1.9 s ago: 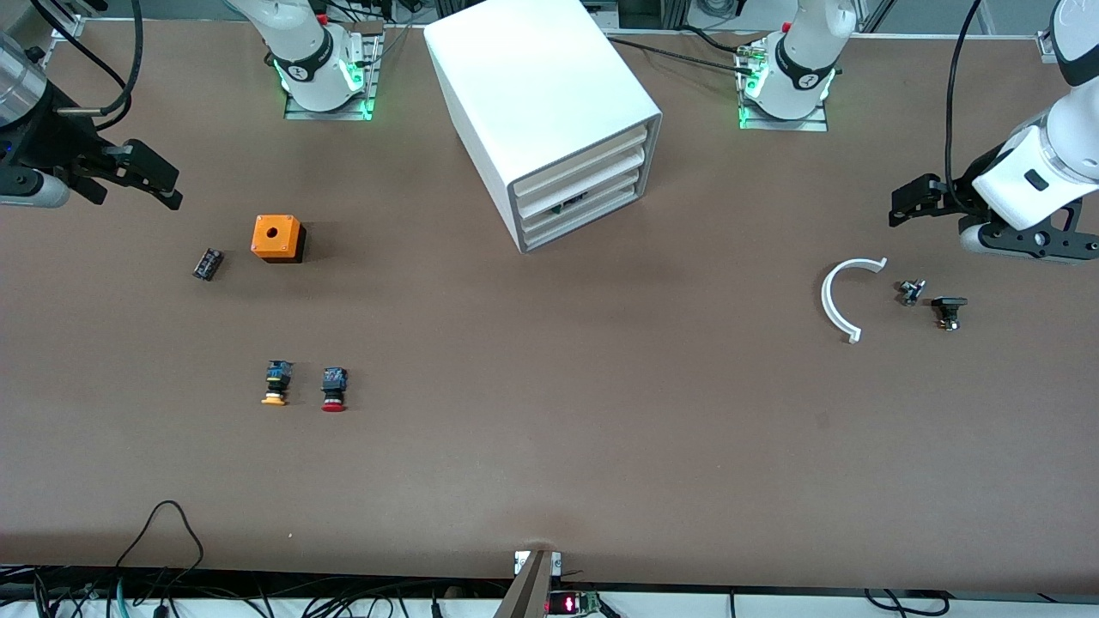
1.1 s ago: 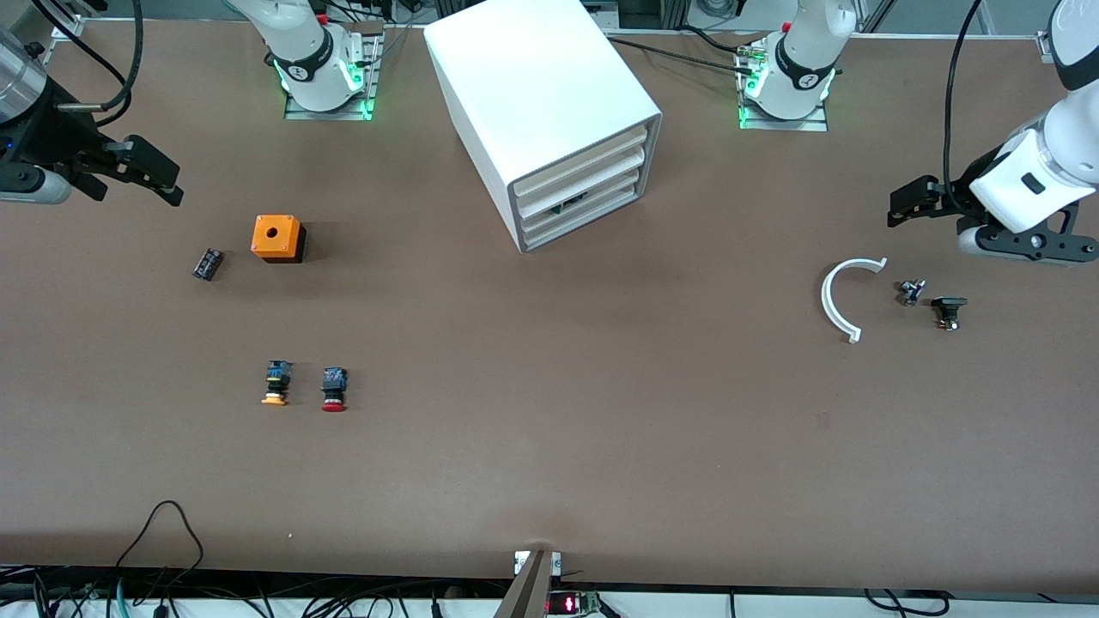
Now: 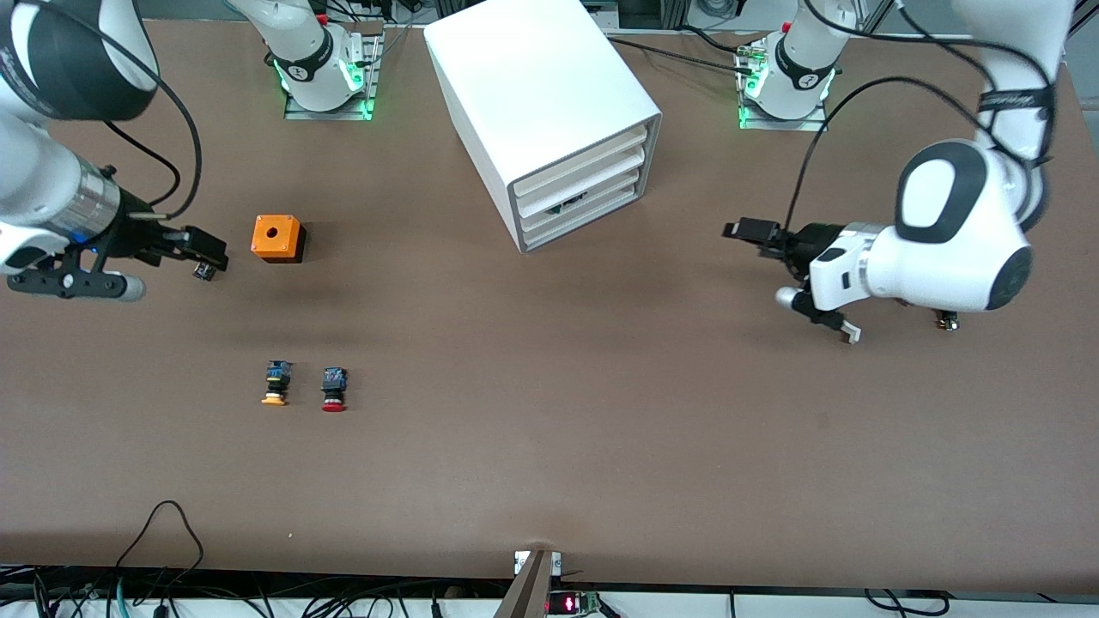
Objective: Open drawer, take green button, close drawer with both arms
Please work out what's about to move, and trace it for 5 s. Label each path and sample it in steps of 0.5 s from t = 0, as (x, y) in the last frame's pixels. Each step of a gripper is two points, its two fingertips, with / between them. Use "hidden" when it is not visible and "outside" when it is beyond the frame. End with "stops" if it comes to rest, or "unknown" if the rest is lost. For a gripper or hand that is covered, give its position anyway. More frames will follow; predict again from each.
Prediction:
white drawer: (565, 182) (565, 182) (565, 182) (565, 182) (565, 182) (568, 188) (578, 205) (590, 226) (598, 239) stops
green push button: (568, 208) (568, 208) (568, 208) (568, 208) (568, 208) (573, 215) (586, 236) (599, 259) (608, 275) stops
robot's left gripper: (726, 231)/(759, 249) (662, 228)/(679, 251) (628, 217)/(633, 235) (603, 202)/(605, 212) (600, 185)/(601, 194) (601, 187)/(601, 190) (614, 218)/(614, 220) (630, 251)/(630, 253) (641, 268)/(642, 270) (652, 275)/(657, 287) (684, 270)/(706, 283)
robot's right gripper: (161, 260)/(221, 265) (181, 298)/(238, 303) (195, 320)/(252, 323) (224, 329)/(280, 335) (249, 328)/(303, 338) (275, 330)/(329, 347) (312, 336)/(365, 358) (368, 328)/(415, 358) (458, 302)/(497, 338) (527, 284)/(563, 319) (576, 265)/(608, 300)

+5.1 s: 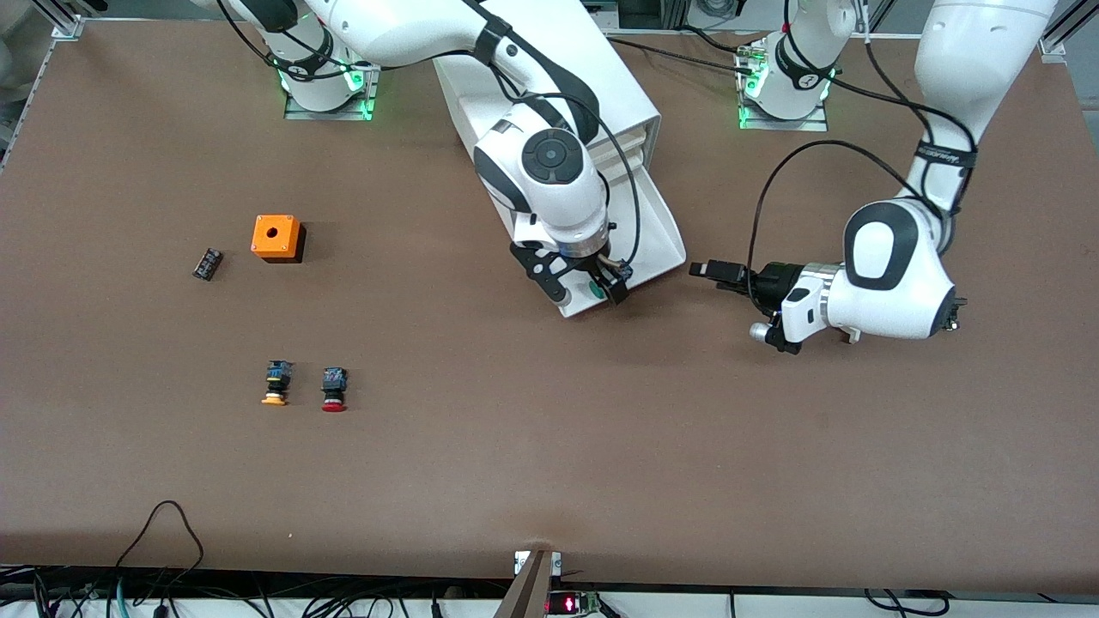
white drawer: (601, 242) (601, 242) (601, 242) (601, 242) (601, 242) (601, 242) (601, 242) (600, 240) (596, 235) (590, 225) (579, 205)
green push button: (610, 278) (610, 278) (610, 278) (607, 280) (580, 297) (510, 337) (421, 380) (378, 399) (384, 399) (390, 400) (397, 400)
robot's left gripper: (690, 270)/(715, 282) (750, 255)/(789, 266) (803, 257)/(856, 263) (852, 265)/(914, 269) (839, 292)/(898, 287) (752, 332)/(801, 312) (689, 348)/(730, 325) (641, 345)/(678, 320) (613, 322)/(651, 301) (591, 286)/(631, 268) (579, 261)/(619, 246)
robot's right gripper: (581, 263)/(612, 298) (599, 251)/(628, 284) (604, 255)/(630, 283) (614, 264)/(626, 278) (589, 275)/(605, 289) (506, 319)/(527, 327) (401, 366)/(424, 368) (364, 383)/(385, 382) (374, 383)/(394, 382) (375, 385)/(401, 384) (344, 397)/(391, 395)

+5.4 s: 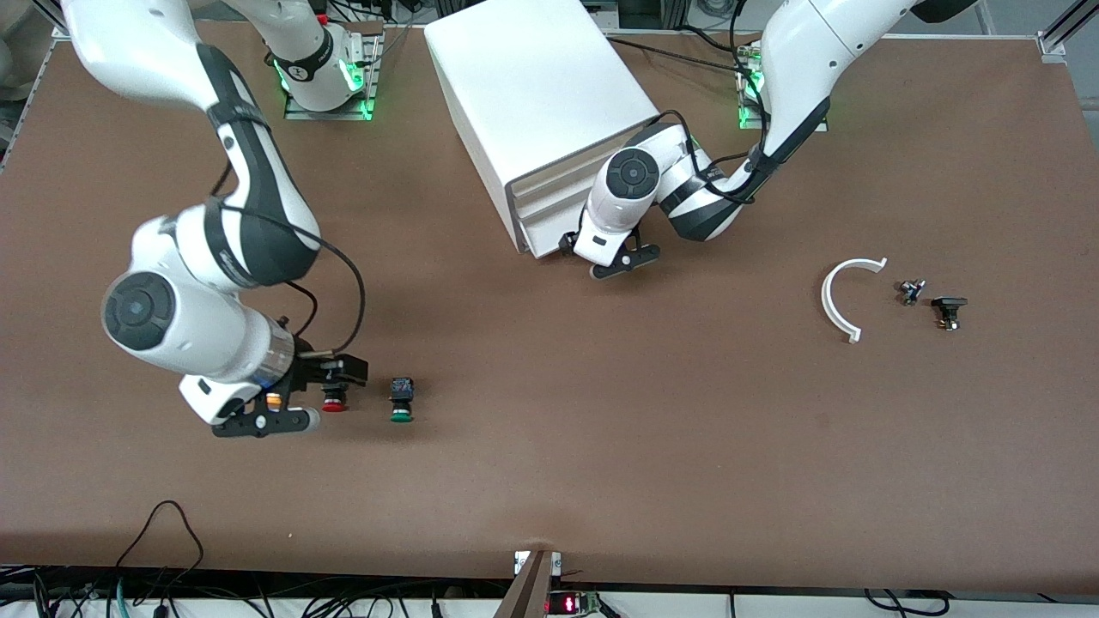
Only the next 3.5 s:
robot's left gripper: (573, 250)/(613, 235) (559, 232)/(599, 218) (559, 228)/(599, 214) (598, 248)/(643, 233) (673, 259)/(727, 256) (788, 277)/(848, 290) (877, 255)/(942, 276) (911, 241)/(981, 256)
robot's right gripper: (306, 385)/(360, 381) (223, 345)/(286, 343) (139, 287)/(205, 291) (126, 220)/(194, 225) (118, 190)/(186, 196) stops

